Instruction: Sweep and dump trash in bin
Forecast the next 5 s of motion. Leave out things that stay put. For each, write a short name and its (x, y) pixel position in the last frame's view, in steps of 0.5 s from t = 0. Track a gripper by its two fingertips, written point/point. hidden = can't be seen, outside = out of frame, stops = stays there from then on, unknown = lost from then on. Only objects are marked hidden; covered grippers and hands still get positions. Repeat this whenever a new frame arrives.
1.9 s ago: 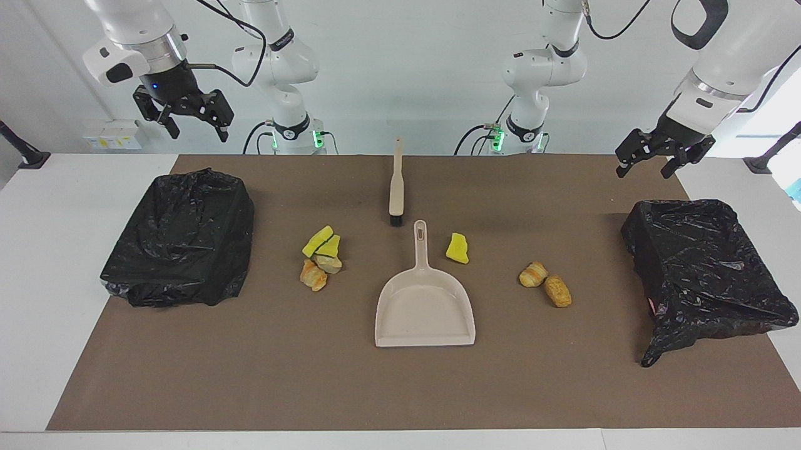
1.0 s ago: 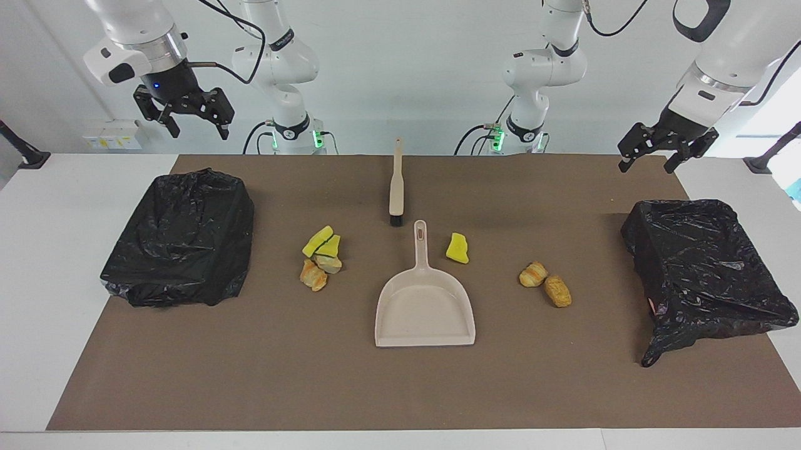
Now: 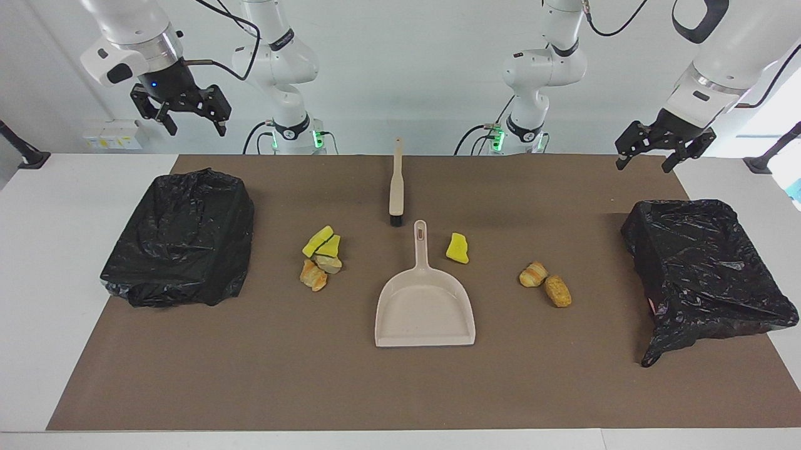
beige hand brush: (397, 188) (397, 188) (397, 188) (397, 188) (397, 188) (397, 188) (397, 188) (397, 187) (403, 185) (438, 181) (481, 203)
robot's left gripper: (606, 169)/(649, 173) (562, 180)/(603, 186) (502, 185)/(541, 189) (440, 182)/(475, 186) (403, 168)/(434, 172) (382, 151)/(411, 157) (382, 155)/(409, 161) (388, 163)/(402, 165) (402, 159)/(410, 159) (433, 145)/(442, 145) (473, 168)/(482, 167)

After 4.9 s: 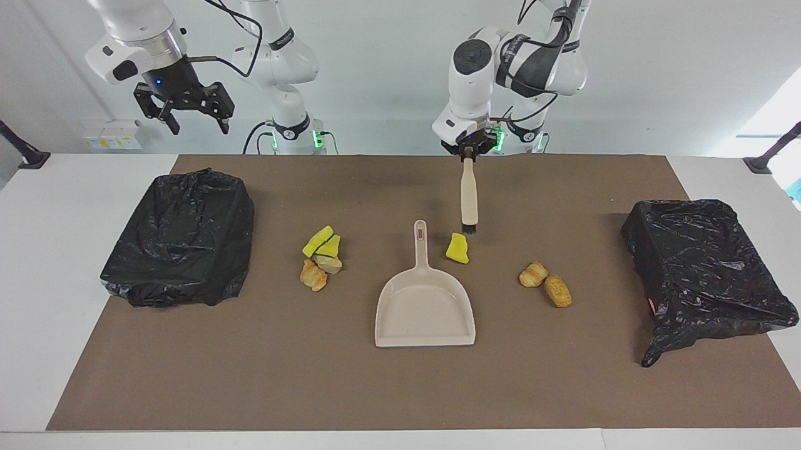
beige hand brush: (469, 193) (511, 230) (558, 255) (596, 277) (568, 278) (525, 263) (512, 251) (542, 253) (550, 249) (539, 243) (516, 246)
beige dustpan: (424, 301) (424, 301) (424, 301) (424, 301) (424, 301) (424, 301) (424, 301) (426, 302) (427, 302) (419, 295) (405, 243)
small golden pastry: (533, 274) (533, 274) (533, 274) (533, 274) (527, 270) (504, 255) (483, 241) stops
oval brown potato: (557, 291) (557, 291) (557, 291) (557, 291) (545, 288) (505, 274) (482, 259) stops
robot's left gripper: (461, 159)/(470, 159) (502, 195)/(512, 195) (557, 223)/(567, 224) (587, 243)/(596, 244) (547, 238)/(556, 241) (512, 217)/(520, 220) (519, 218)/(529, 220) (534, 216)/(543, 218) (533, 213)/(543, 212) (506, 211)/(515, 210) (496, 213)/(505, 212)
robot's right gripper: (179, 131)/(224, 131) (180, 131)/(226, 131) (243, 171)/(287, 164) (337, 225)/(375, 218) (394, 234)/(428, 229) (400, 240)/(434, 236) (402, 242)/(432, 239) (410, 243)/(425, 242) (405, 245)/(416, 243) (348, 219)/(357, 211) (341, 220)/(344, 209)

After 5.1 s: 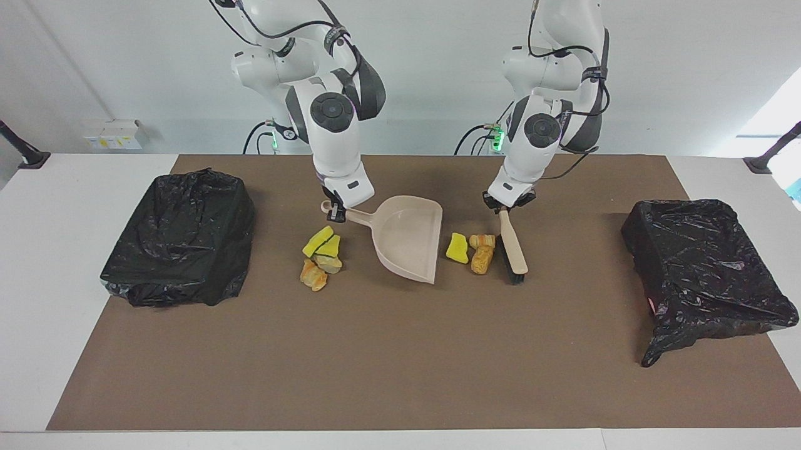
beige hand brush: (512, 246) (509, 246) (494, 241) (463, 232) (468, 235) (482, 240) (492, 242) (448, 210) (436, 198) stops
beige dustpan: (403, 235) (408, 233) (410, 233) (411, 233) (410, 234) (409, 235) (386, 241) (272, 221) (183, 206) (151, 197) (142, 192)
yellow sponge piece: (458, 249) (458, 249) (454, 249) (410, 232) (399, 223) (404, 218) (381, 222) (271, 201) (181, 187) (151, 180) (146, 174)
small golden pastry: (483, 241) (483, 241) (474, 240) (442, 234) (426, 231) (417, 230) (392, 234) (283, 214) (196, 199) (167, 192) (161, 187)
oval brown potato: (482, 259) (482, 259) (476, 259) (448, 254) (431, 251) (420, 250) (392, 256) (278, 237) (190, 220) (164, 213) (158, 208)
robot's left gripper: (496, 213)/(505, 212) (494, 213)/(503, 212) (488, 211)/(497, 211) (458, 201)/(467, 202) (432, 187)/(440, 188) (471, 209)/(479, 209) (476, 210)/(485, 209) (433, 183)/(441, 182) (425, 174)/(438, 173) (451, 199)/(481, 194) (512, 219)/(544, 217)
robot's right gripper: (341, 220)/(344, 210) (349, 222)/(351, 212) (354, 218)/(356, 208) (355, 218)/(358, 208) (355, 218)/(358, 208) (354, 219)/(357, 209) (310, 220)/(315, 210) (206, 201)/(212, 190) (105, 183)/(112, 172) (65, 172)/(71, 161) (58, 169)/(64, 158)

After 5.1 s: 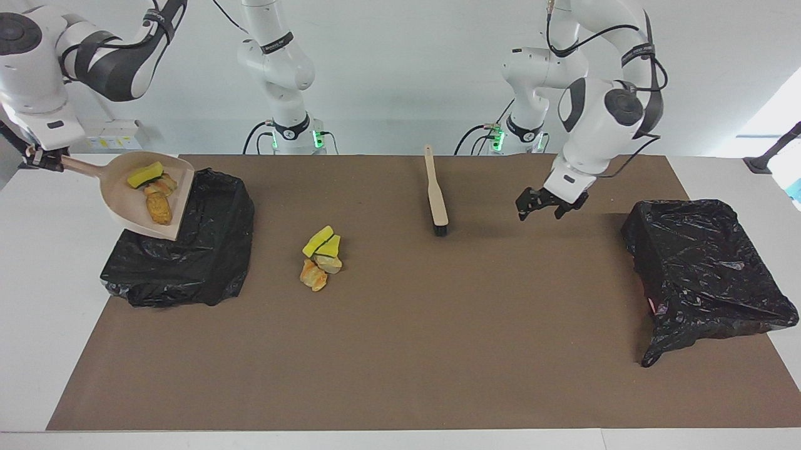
beige dustpan: (141, 191) (145, 188) (144, 184) (135, 176) (181, 183) (252, 200) (336, 234) (387, 271) (422, 303) (439, 321) (441, 328)
yellow sponge piece: (145, 174) (154, 171) (189, 188) (209, 198) hidden hidden (209, 198) stops
small golden pastry: (160, 186) (169, 184) (193, 198) (206, 206) hidden hidden (206, 206) stops
oval brown potato: (158, 207) (169, 206) (194, 218) (208, 225) hidden hidden (208, 225) stops
robot's left gripper: (523, 218)/(556, 217) (585, 202)/(621, 203) (606, 181)/(647, 182) stops
robot's right gripper: (57, 168)/(62, 157) (62, 162)/(67, 150) (69, 160)/(73, 148) (52, 140)/(59, 129) (82, 137)/(92, 127) (170, 159)/(180, 149) (285, 173)/(297, 166) (366, 219)/(378, 214) (405, 252)/(417, 249) (421, 261)/(433, 258) (419, 266)/(431, 264)

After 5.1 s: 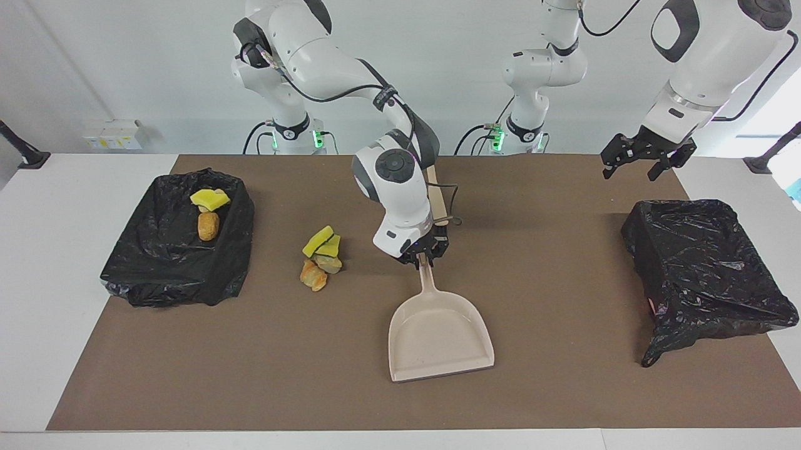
beige hand brush: (436, 196) (436, 196) (436, 196) (436, 196) (436, 196) (436, 196) (436, 196) (446, 195) (440, 194) (398, 191) (317, 194)
robot's left gripper: (608, 176)/(650, 178) (608, 176)/(650, 178) (608, 176)/(650, 178) (608, 176)/(650, 178) (608, 176)/(650, 178) (602, 176)/(644, 179) (579, 188)/(622, 193) (556, 209)/(598, 216) (515, 229)/(556, 236) (452, 246)/(489, 252) (417, 263)/(453, 264)
robot's right gripper: (418, 267)/(430, 265) (408, 260)/(441, 254) (393, 197)/(430, 189) (403, 170)/(434, 159) (412, 172)/(441, 162) (414, 170)/(442, 161) (421, 170)/(441, 163) (425, 168)/(438, 164) (423, 165)/(431, 162) (378, 146)/(387, 144) (302, 156)/(312, 154)

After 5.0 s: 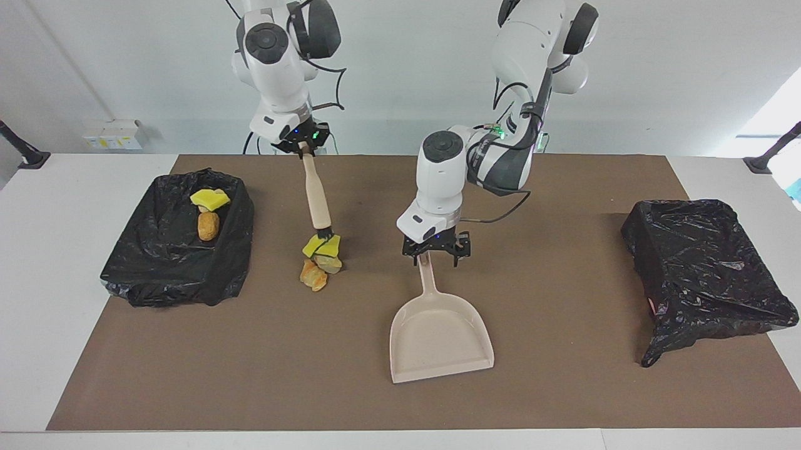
beige hand brush: (317, 194) (274, 225) (280, 250) (300, 247) (304, 239) (288, 229) (302, 228) (359, 223) (380, 219) (359, 226) (325, 261)
beige dustpan: (439, 331) (439, 331) (441, 326) (455, 318) (449, 300) (434, 272) (418, 252) (407, 243) (404, 245) (408, 245) (416, 243)
long yellow-green sponge piece: (317, 240) (317, 240) (317, 240) (322, 238) (329, 230) (329, 230) (337, 229) (385, 223) (405, 224) (407, 224) (413, 221)
yellow-green sponge wedge: (329, 246) (329, 246) (330, 246) (334, 246) (339, 241) (339, 241) (344, 240) (380, 234) (414, 238) (418, 237) (425, 231)
pale bread piece: (328, 264) (328, 264) (328, 264) (329, 263) (335, 256) (335, 256) (341, 255) (378, 249) (407, 255) (413, 255) (425, 250)
striped croissant: (313, 275) (313, 275) (313, 275) (318, 276) (326, 273) (325, 273) (328, 273) (345, 274) stops
robot's left gripper: (417, 263)/(453, 264) (409, 274)/(441, 273) (428, 271)/(440, 270) (468, 251)/(481, 256) (483, 242)/(491, 251) (465, 227)/(470, 236) (458, 221)/(462, 230) (454, 217)/(457, 226) (450, 226)/(453, 234) (458, 225)/(462, 233) (458, 213)/(462, 221)
robot's right gripper: (302, 156)/(312, 154) (256, 202)/(267, 200) (272, 210)/(282, 209) (301, 205)/(311, 204) (290, 187)/(300, 188) (286, 184)/(296, 185) (319, 191)/(328, 192) (360, 185)/(368, 185) (381, 177)/(390, 177) (315, 198)/(325, 196) (304, 222)/(314, 219)

